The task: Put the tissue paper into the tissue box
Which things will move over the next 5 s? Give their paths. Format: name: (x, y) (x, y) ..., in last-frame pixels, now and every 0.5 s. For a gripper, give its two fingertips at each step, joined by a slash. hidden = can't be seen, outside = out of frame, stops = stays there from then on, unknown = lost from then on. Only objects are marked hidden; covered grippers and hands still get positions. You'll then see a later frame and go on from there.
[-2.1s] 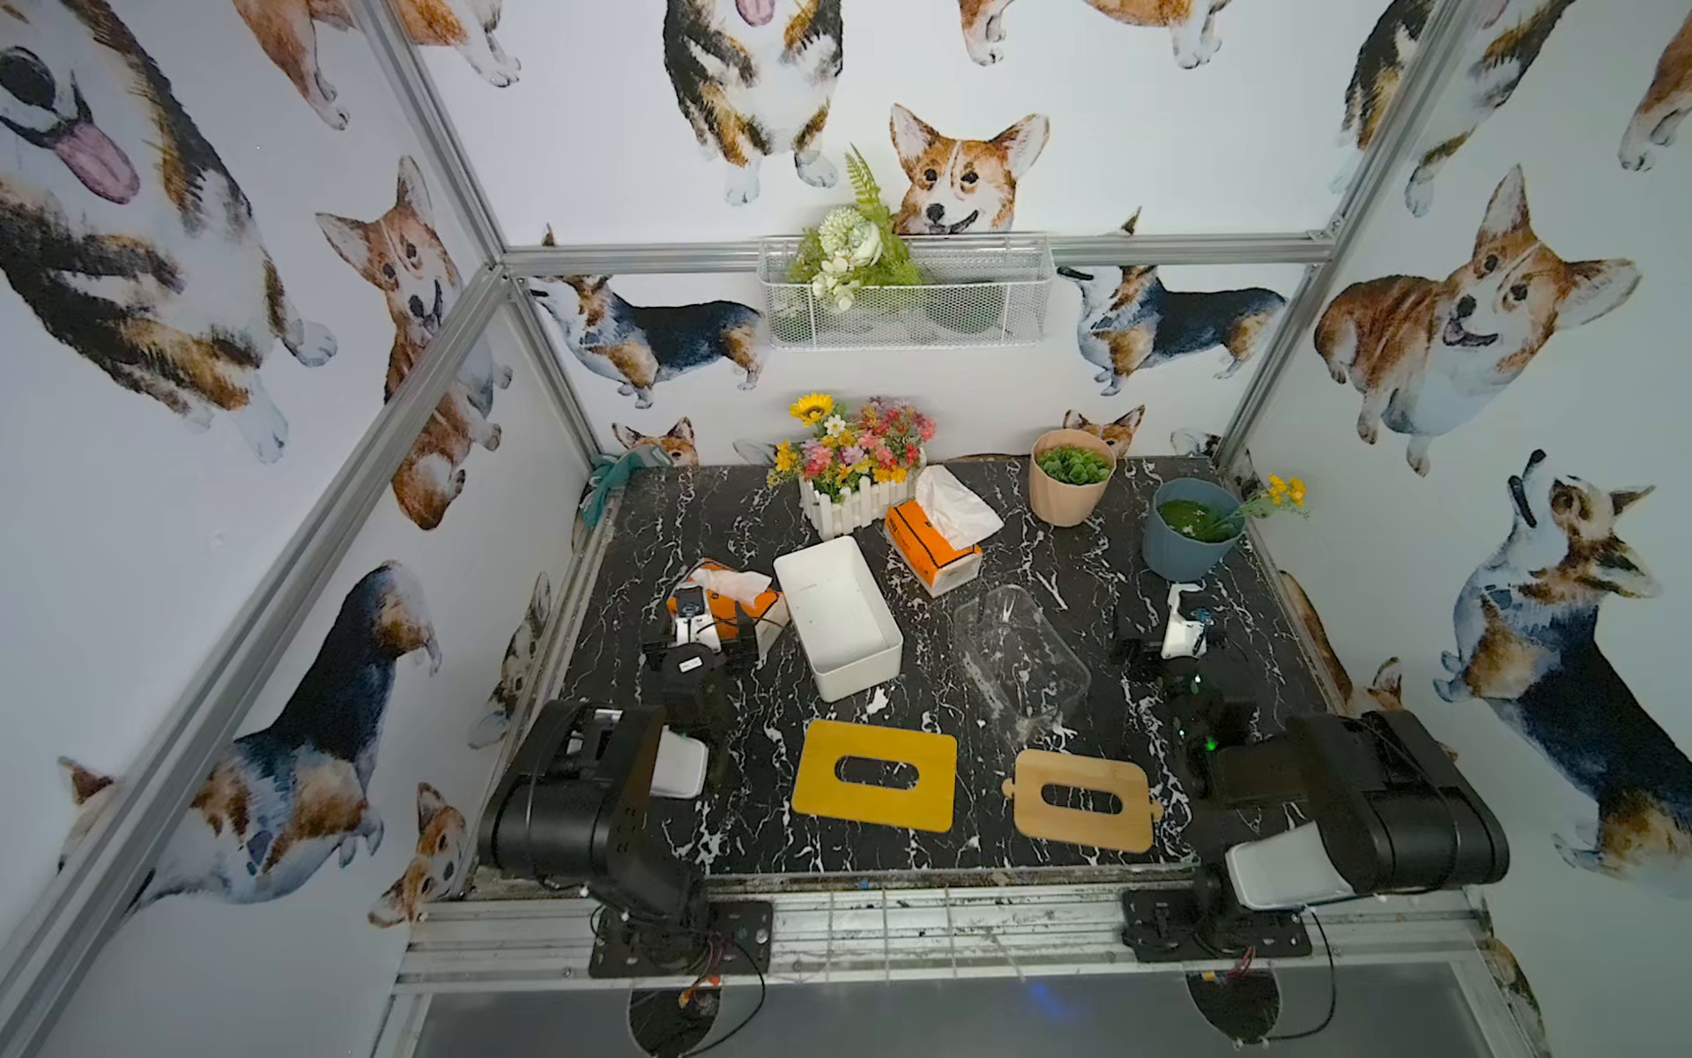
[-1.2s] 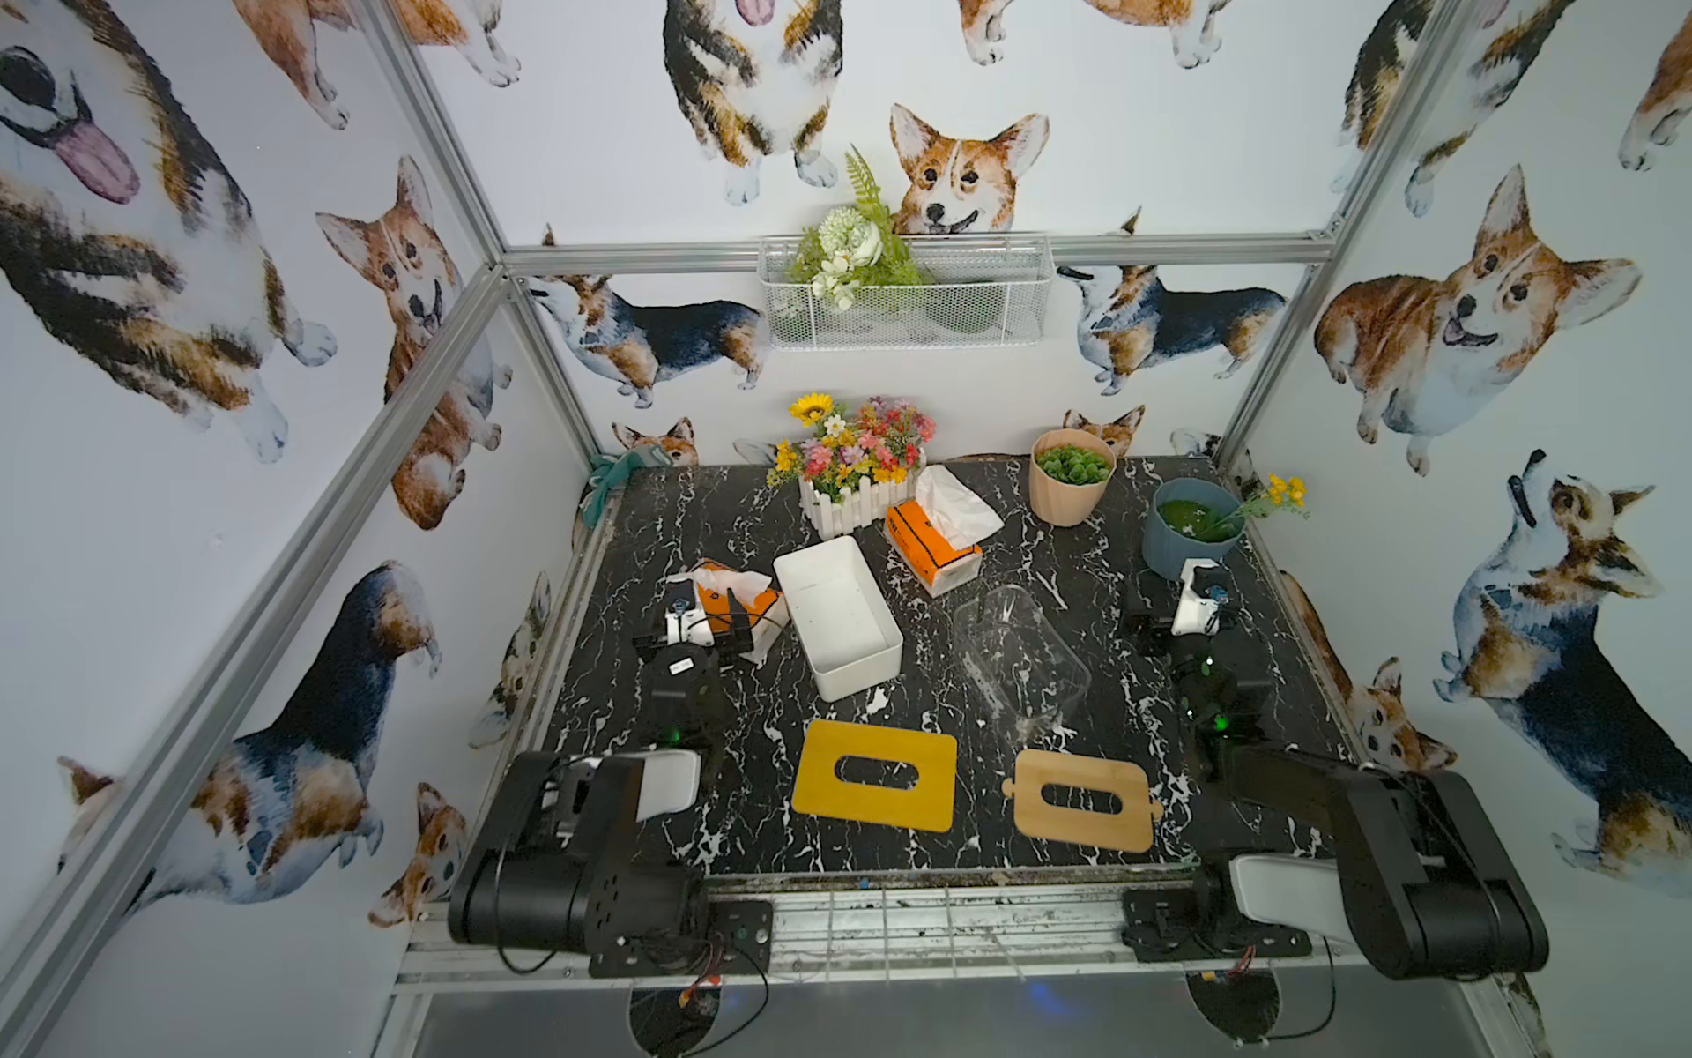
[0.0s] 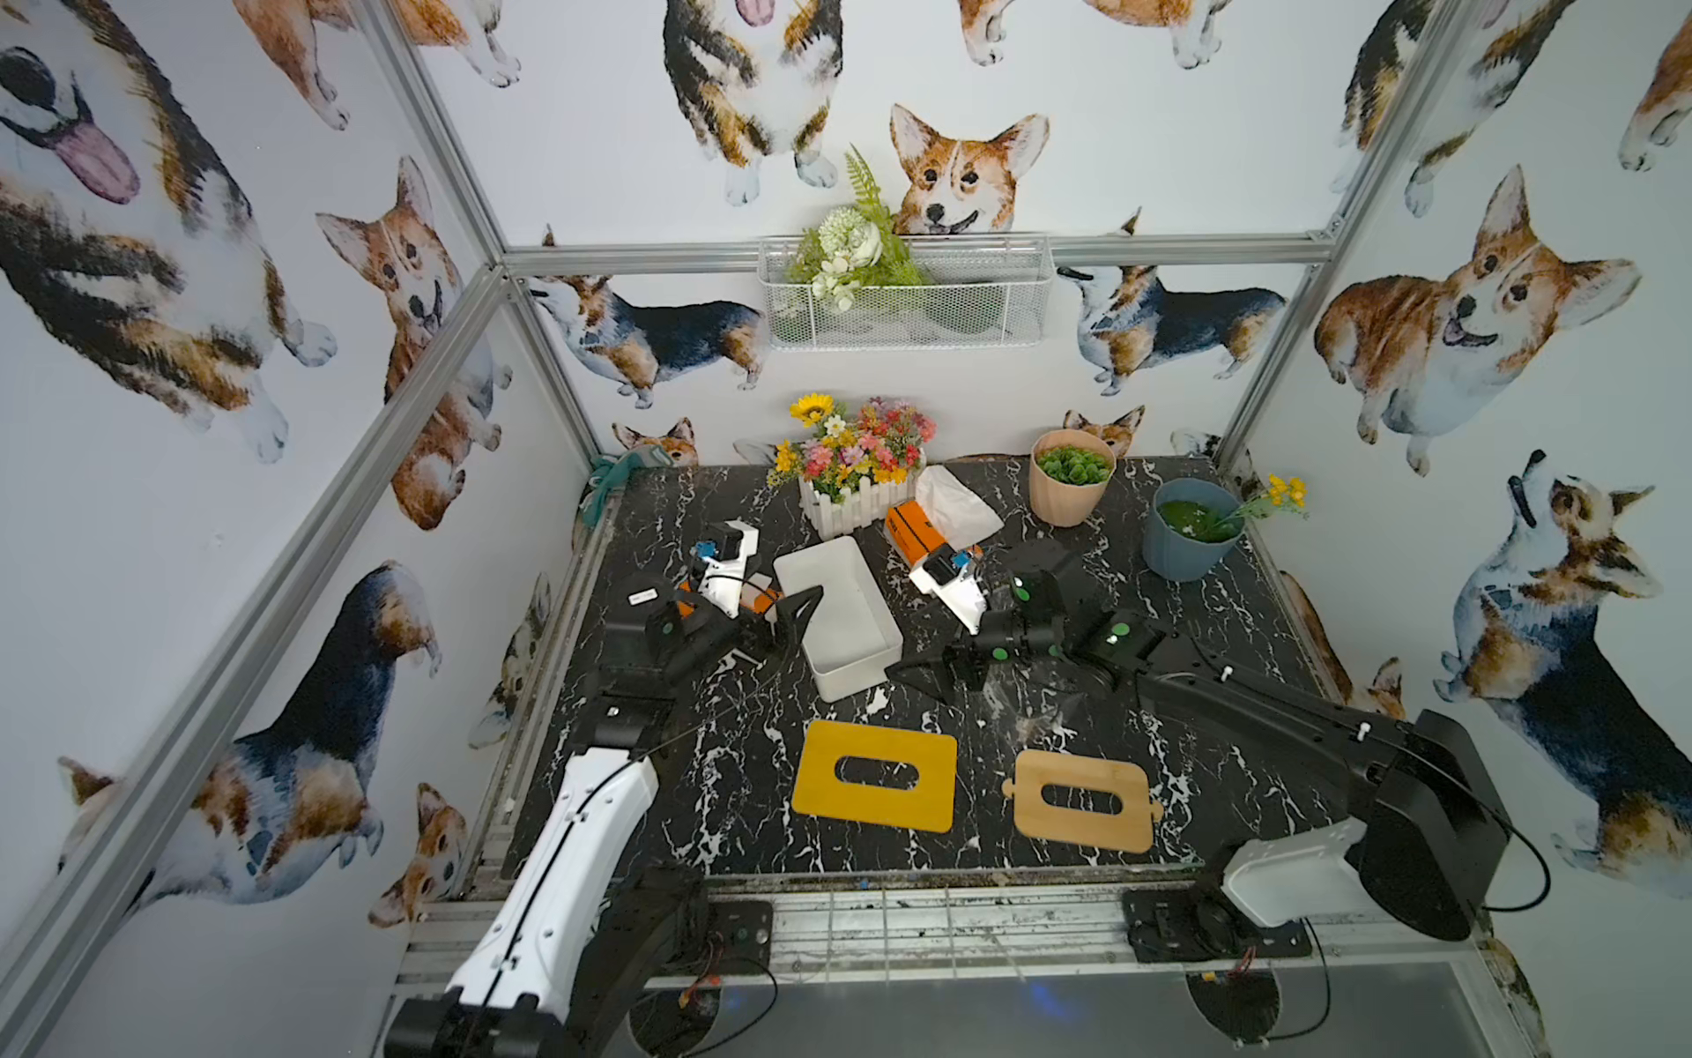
white tissue box: (838, 616) (838, 618) (838, 619) (838, 619) (838, 619) (836, 624) (849, 648) stops
robot's left gripper: (763, 564)/(817, 592) (720, 575)/(777, 568) (679, 593)/(738, 571) (667, 595)/(728, 574) (661, 611)/(725, 595) (662, 617)/(725, 599) (657, 625)/(711, 591) (656, 624)/(698, 591) (670, 629)/(704, 600) (686, 626)/(706, 609) (695, 612)/(696, 611)
robot's right gripper: (891, 668)/(915, 618) (870, 618)/(904, 597) (813, 611)/(871, 581) (786, 630)/(821, 608) (786, 627)/(799, 619) (819, 640)/(820, 640) (851, 682)/(851, 681) (838, 683)/(841, 659) (867, 704)/(884, 630) (922, 741)/(943, 670) (915, 740)/(939, 675)

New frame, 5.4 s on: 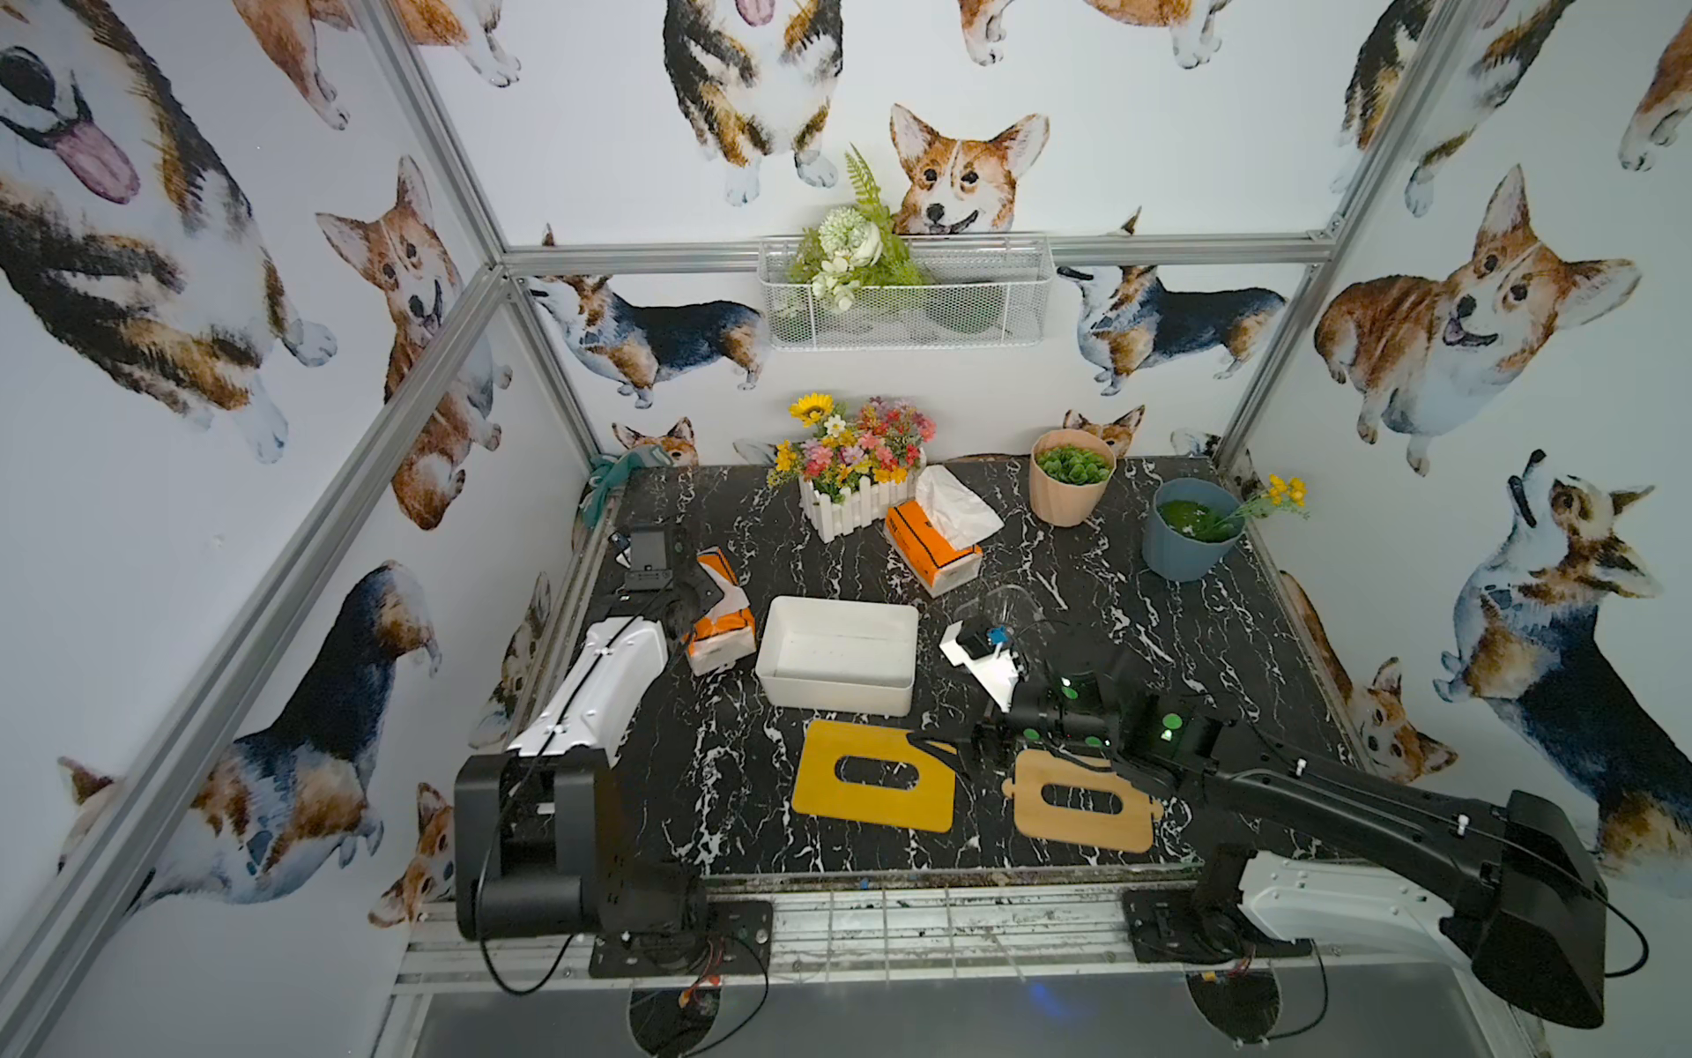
orange tissue pack: (716, 614) (765, 605) (817, 592) (859, 588) (855, 618) (848, 644) stops
robot's left gripper: (693, 603)/(694, 602) (693, 592)/(694, 591) (733, 538)/(734, 538) (849, 561)/(850, 562) (854, 592)/(855, 593) (848, 619)/(849, 620) (853, 604)/(861, 621) (806, 554)/(857, 601) (705, 593)/(778, 598) (699, 625)/(762, 612) (713, 642)/(772, 626)
robot's right gripper: (911, 735)/(937, 672) (899, 729)/(925, 669) (906, 675)/(940, 622) (943, 648)/(984, 609) (954, 665)/(994, 626) (957, 681)/(996, 644) (958, 701)/(996, 667) (909, 772)/(934, 711) (887, 842)/(900, 765) (875, 852)/(886, 779) (870, 841)/(880, 783)

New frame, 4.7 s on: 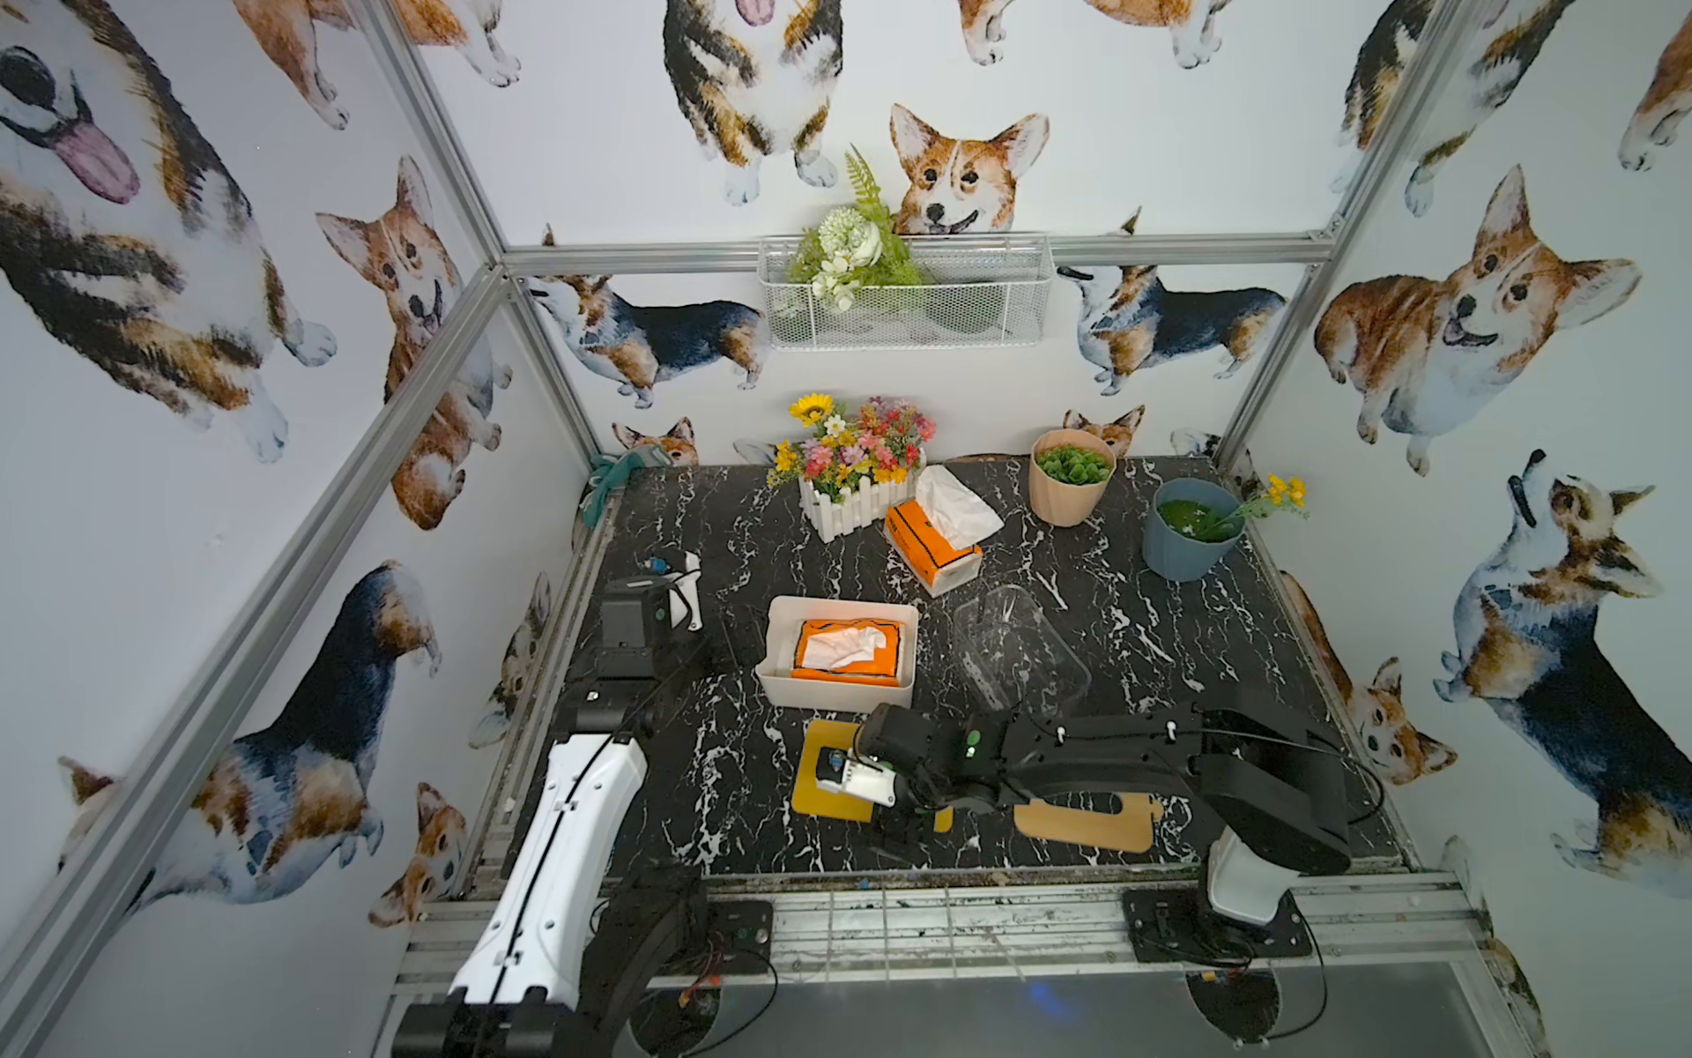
yellow slotted lid: (875, 775) (874, 776) (872, 778) (884, 777) (896, 769) (893, 740) (902, 710) (914, 693) (908, 660) (902, 626) (907, 602)
robot's left gripper: (706, 636)/(766, 621) (715, 644)/(773, 628) (718, 648)/(775, 631) (721, 649)/(777, 631) (722, 650)/(778, 631) (751, 653)/(799, 640) (836, 665)/(858, 665) (870, 670)/(872, 670) (863, 639)/(865, 639) (842, 613)/(843, 612) (848, 590)/(848, 588)
robot's right gripper: (869, 844)/(880, 778) (870, 836)/(878, 781) (864, 826)/(871, 788) (873, 818)/(879, 785) (890, 818)/(894, 784) (870, 792)/(875, 756) (890, 748)/(898, 713) (897, 734)/(901, 719) (897, 694)/(927, 635) (984, 605)/(1010, 593) (990, 604)/(1003, 605)

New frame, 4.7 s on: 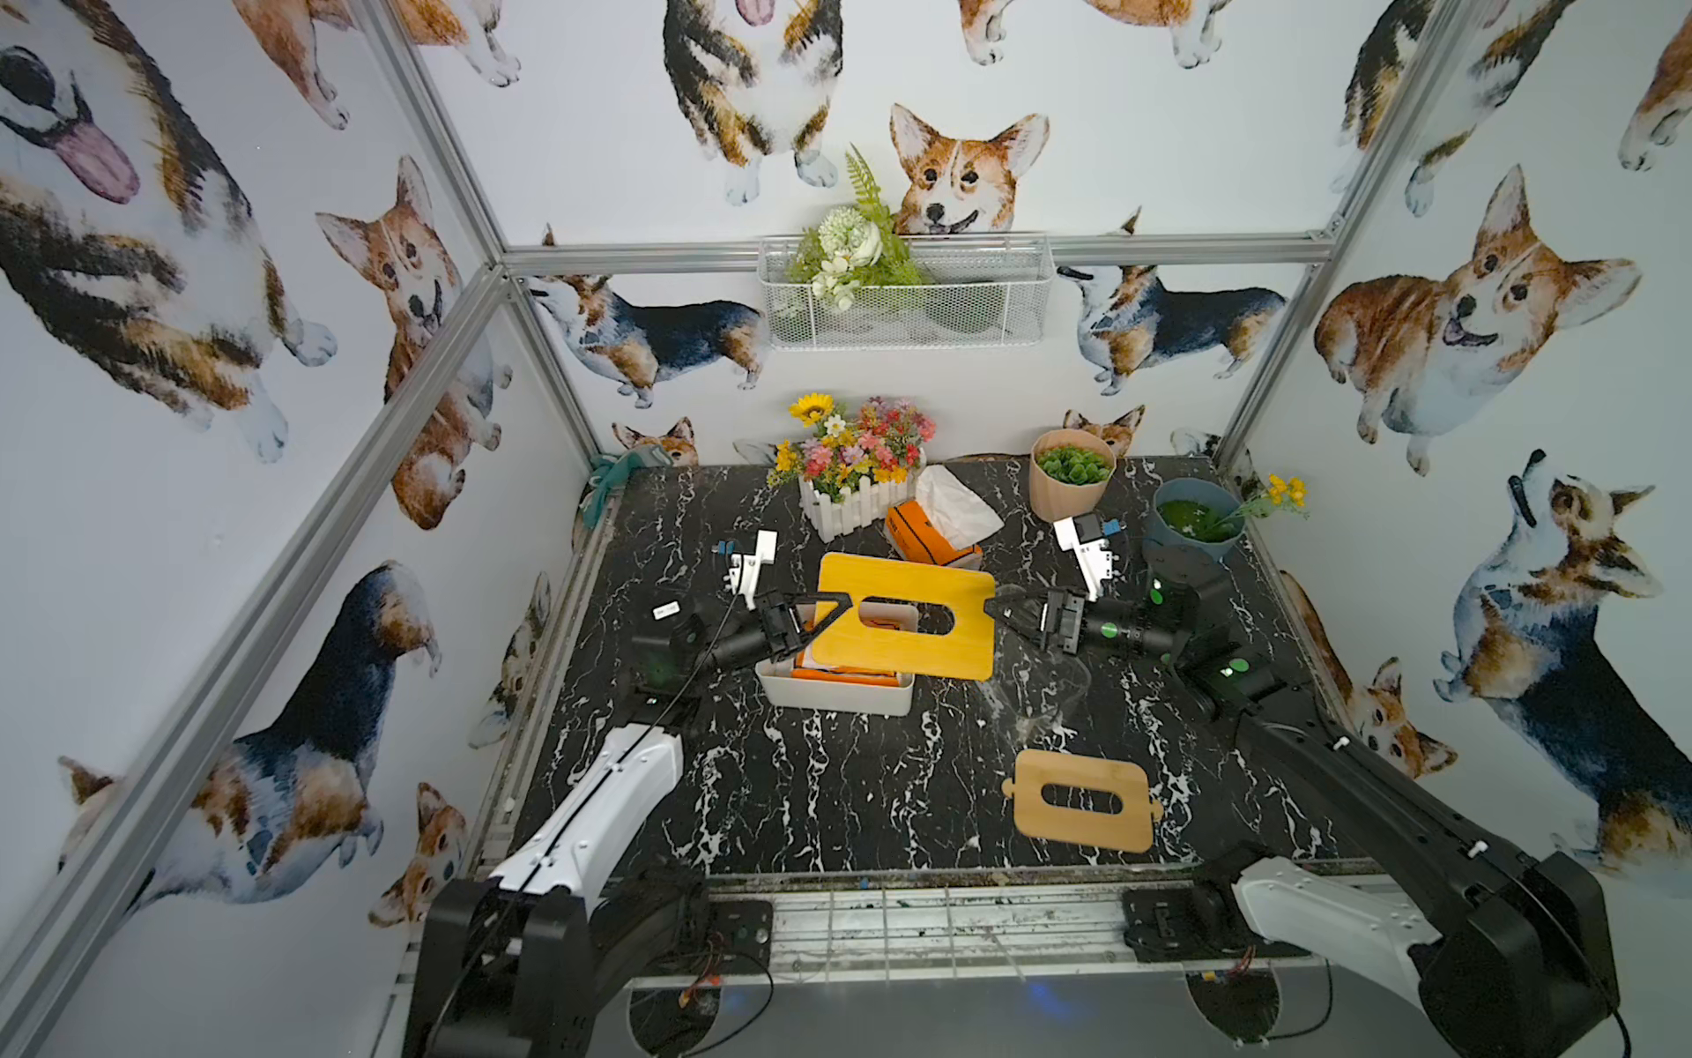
yellow slotted lid: (901, 616) (910, 594) (916, 598) (917, 609) (895, 611) (870, 619) (858, 628) (850, 634) stops
robot's left gripper: (845, 604)/(845, 603) (849, 587)/(848, 585) (855, 590)/(855, 589) (858, 598)/(858, 596) (824, 594)/(850, 585) (766, 608)/(822, 604) (773, 626)/(827, 622) stops
robot's right gripper: (988, 605)/(1007, 600) (992, 603)/(999, 607) (994, 596)/(993, 600) (980, 620)/(979, 620) (958, 615)/(958, 616) (924, 621)/(924, 622) (901, 627)/(901, 629) stops

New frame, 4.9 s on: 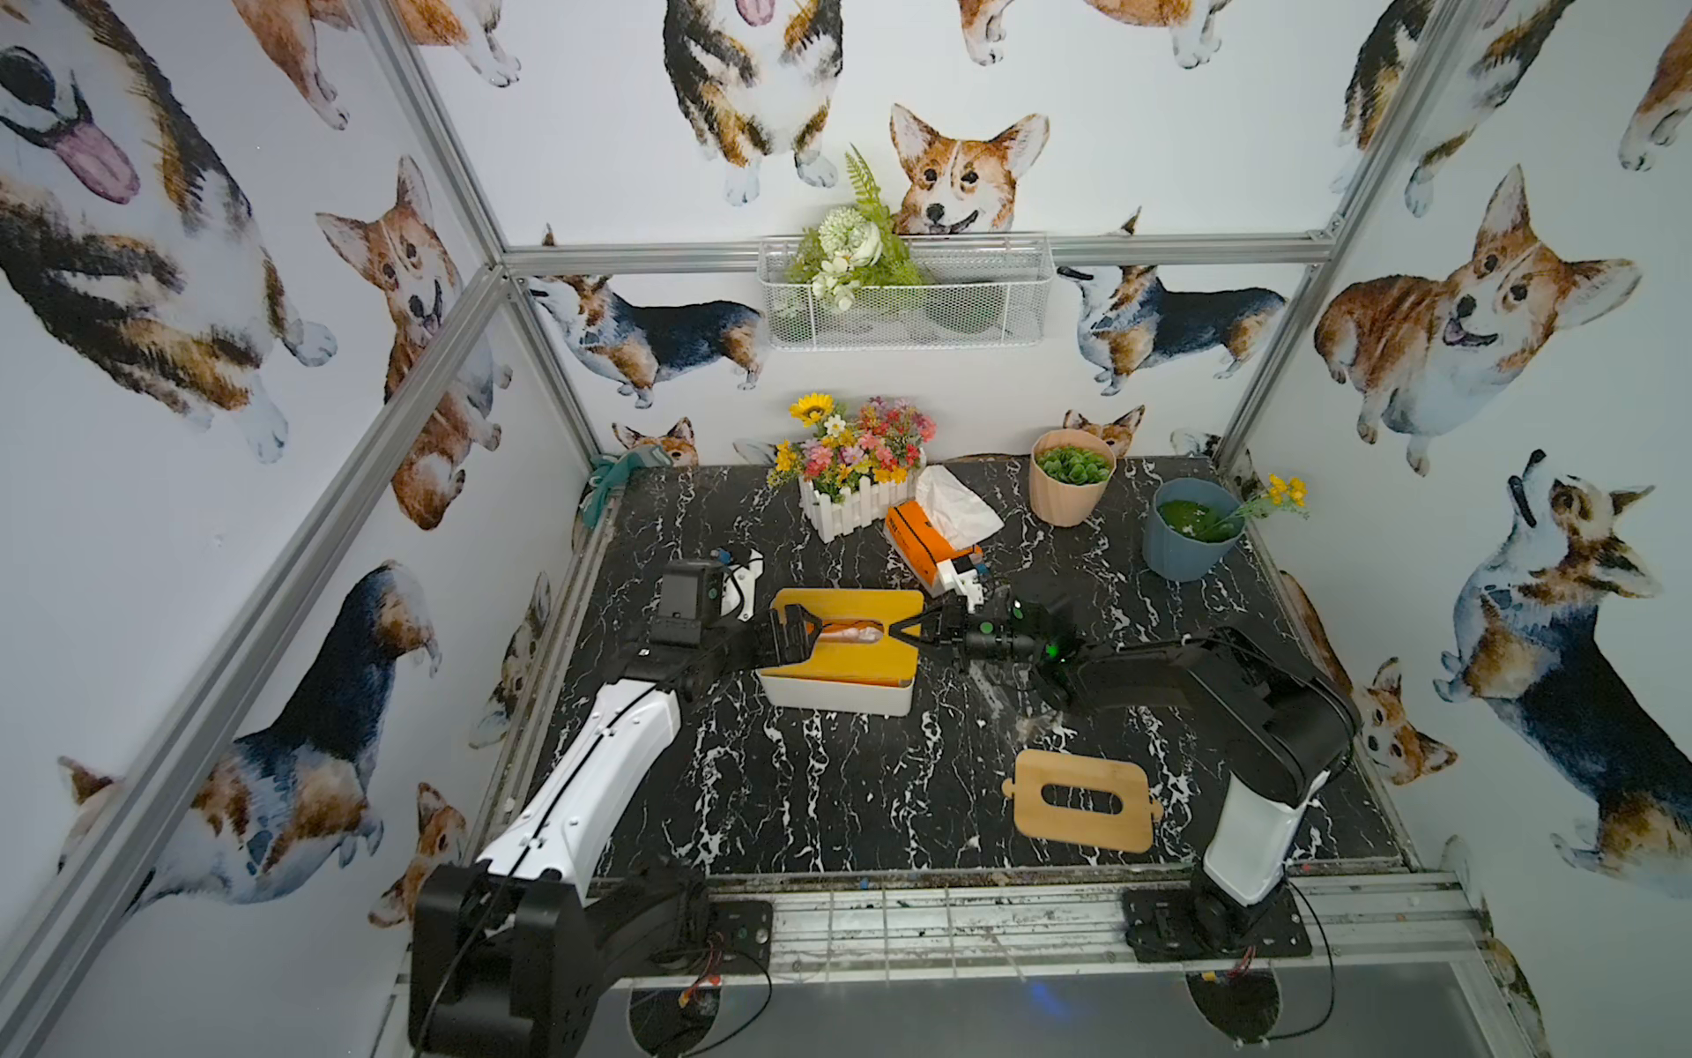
yellow slotted lid: (843, 635) (830, 637) (890, 624) (923, 611) (860, 625) (841, 636) stops
robot's right gripper: (893, 630)/(893, 631) (877, 635)/(878, 636) (937, 628)/(938, 630) (981, 613)/(982, 614) (899, 617)/(899, 618) (890, 636)/(890, 637) stops

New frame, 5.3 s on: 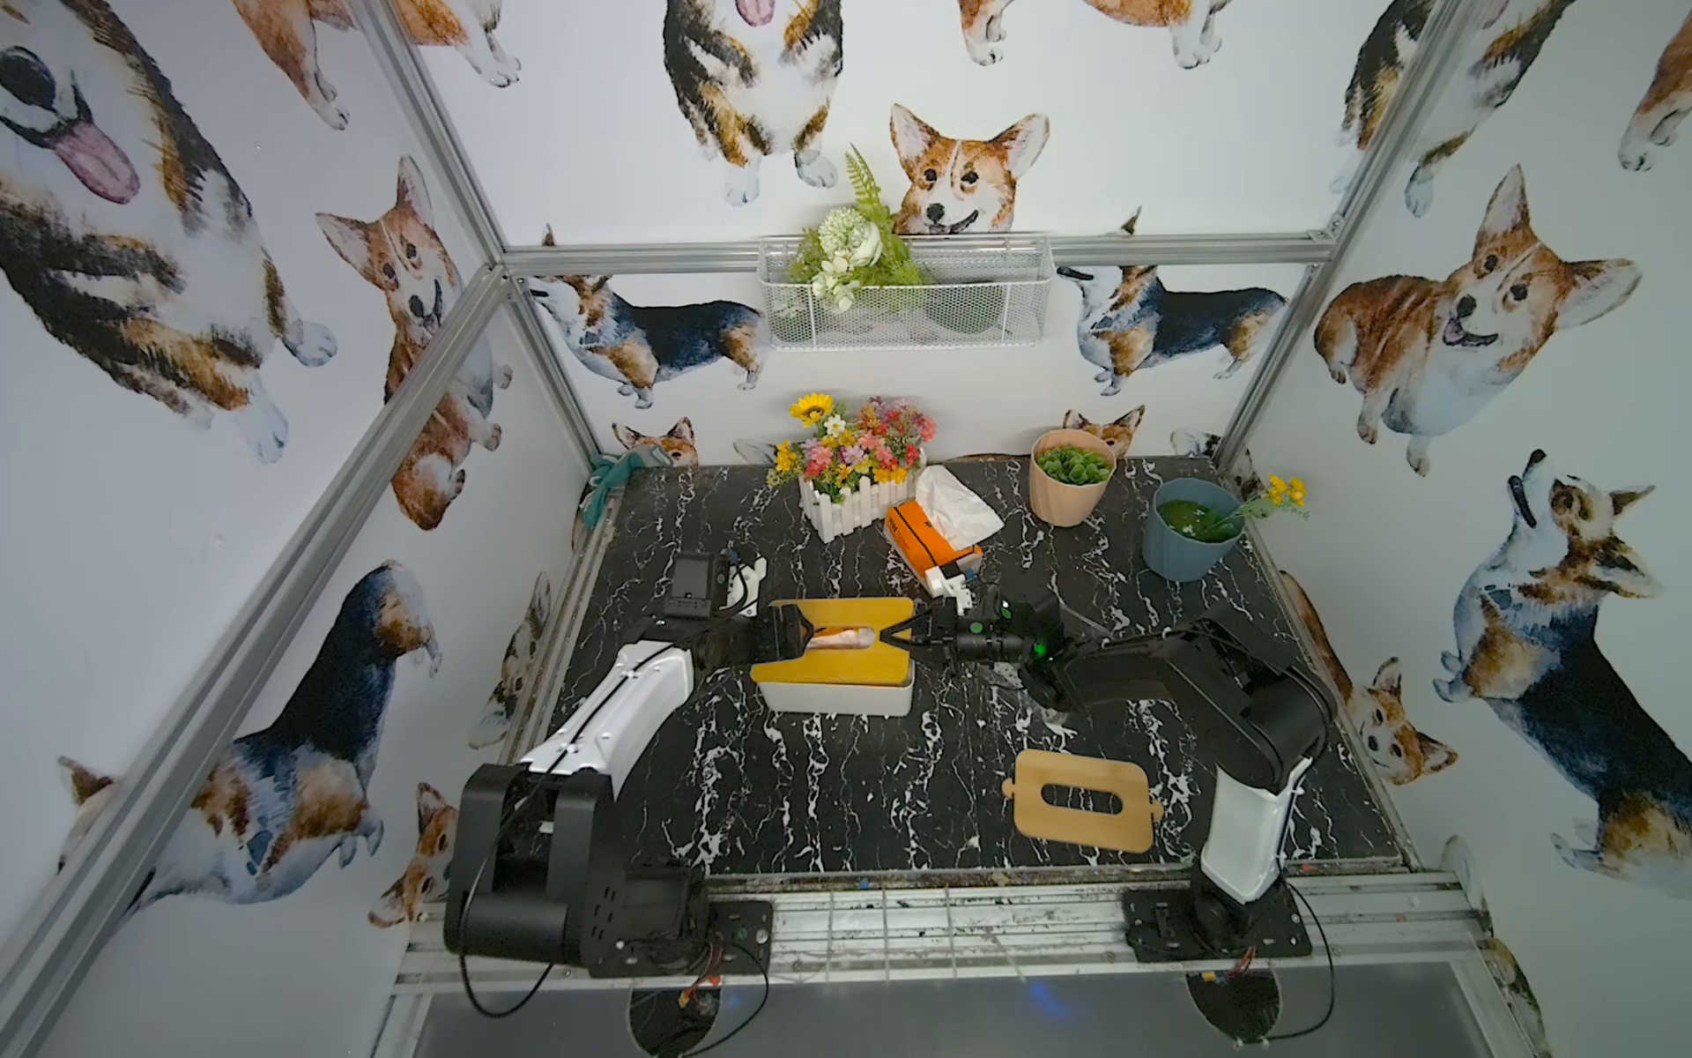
robot's right gripper: (883, 637)/(883, 638) (887, 630)/(888, 631) (887, 636)/(887, 637) (885, 637)/(886, 639) (884, 640)/(884, 641) (881, 640)/(881, 642) (880, 641)/(881, 642) (889, 637)/(892, 645) (904, 631)/(910, 644) (906, 633)/(916, 647) (891, 646)/(902, 656)

